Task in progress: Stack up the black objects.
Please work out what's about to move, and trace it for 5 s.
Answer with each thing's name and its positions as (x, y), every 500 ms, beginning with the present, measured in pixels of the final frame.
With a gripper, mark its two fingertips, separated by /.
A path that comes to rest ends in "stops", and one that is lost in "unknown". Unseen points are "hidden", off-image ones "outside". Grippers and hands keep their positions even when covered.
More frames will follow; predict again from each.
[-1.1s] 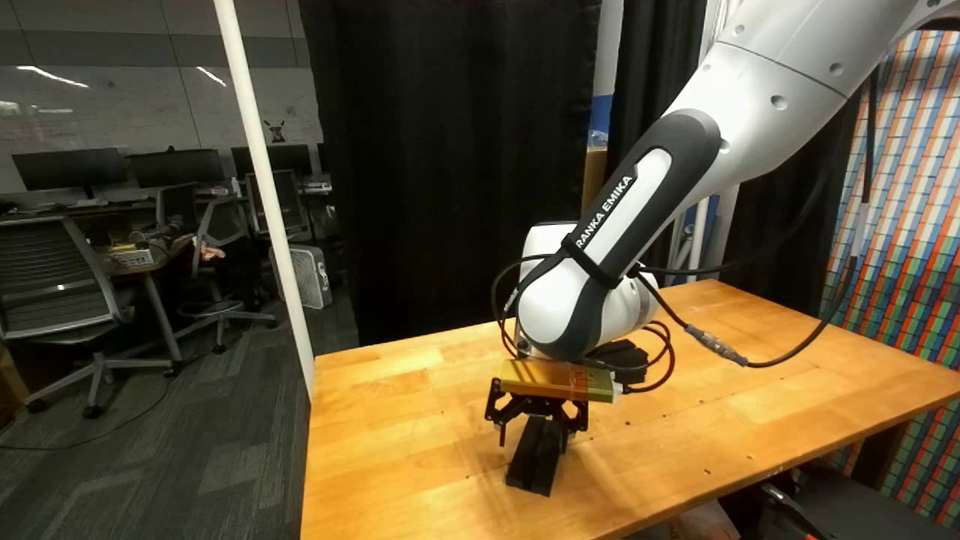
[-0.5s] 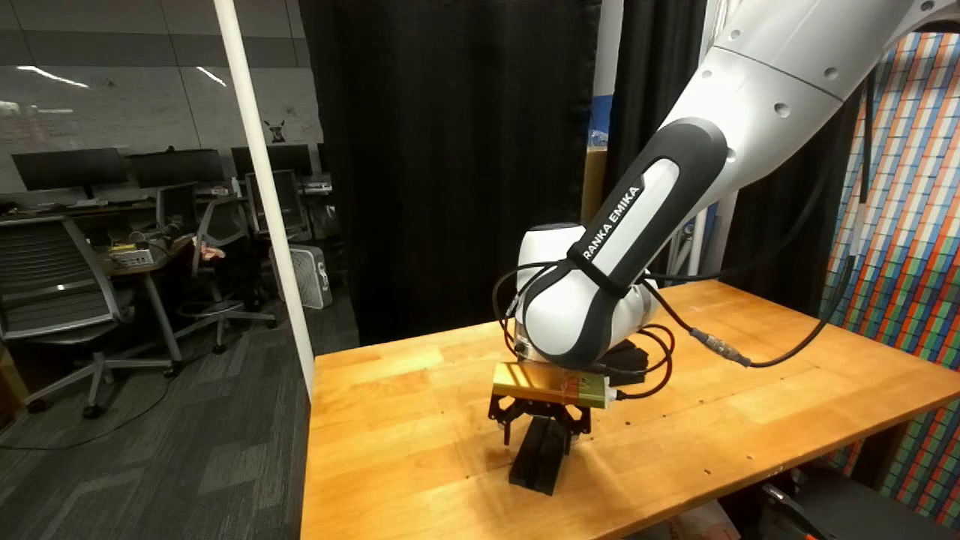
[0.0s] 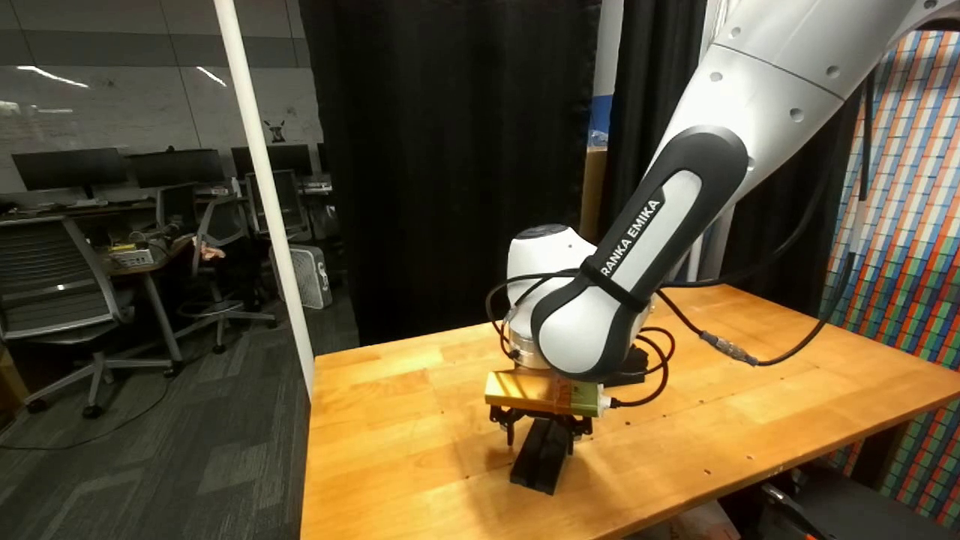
black rectangular bar: (543, 453) (543, 453) (543, 453) (543, 453) (542, 451) (555, 409) (569, 366) (582, 332) (590, 335) (599, 338) (605, 341)
gripper: (567, 448)/(512, 441) (567, 449)/(512, 442) (569, 450)/(515, 442) (567, 452)/(518, 444) (563, 452)/(523, 443) (555, 417)/(514, 406) (586, 361)/(552, 345) (597, 344)/(570, 325) (603, 353)/(578, 334) (616, 354)/(593, 335) (618, 351)/(596, 333)

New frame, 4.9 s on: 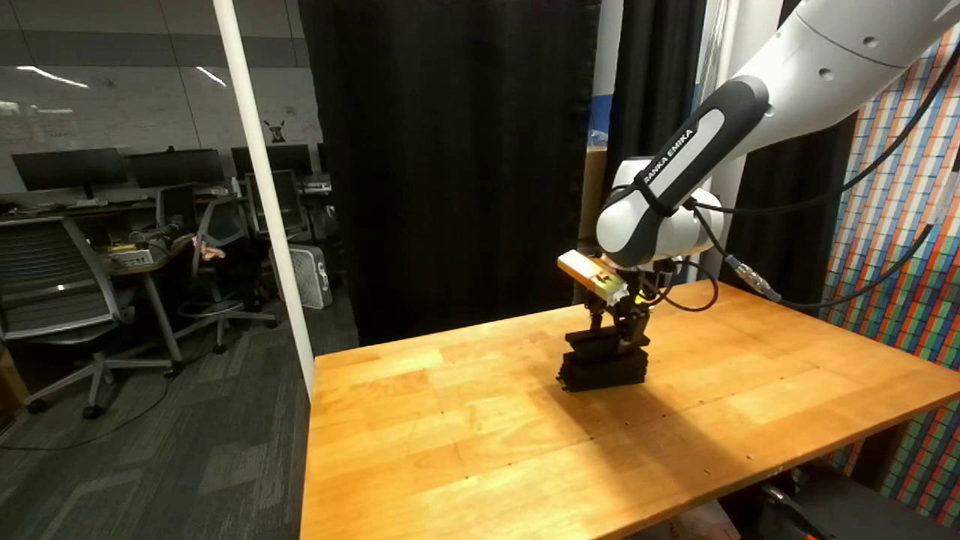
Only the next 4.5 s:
gripper: (618, 351)/(596, 333) (617, 354)/(595, 337) (617, 355)/(595, 338) (620, 357)/(596, 341) (626, 358)/(594, 337) (633, 346)/(593, 328) (684, 301)/(625, 294) (767, 297)/(690, 305) (812, 316)/(740, 329) (814, 304)/(747, 314)

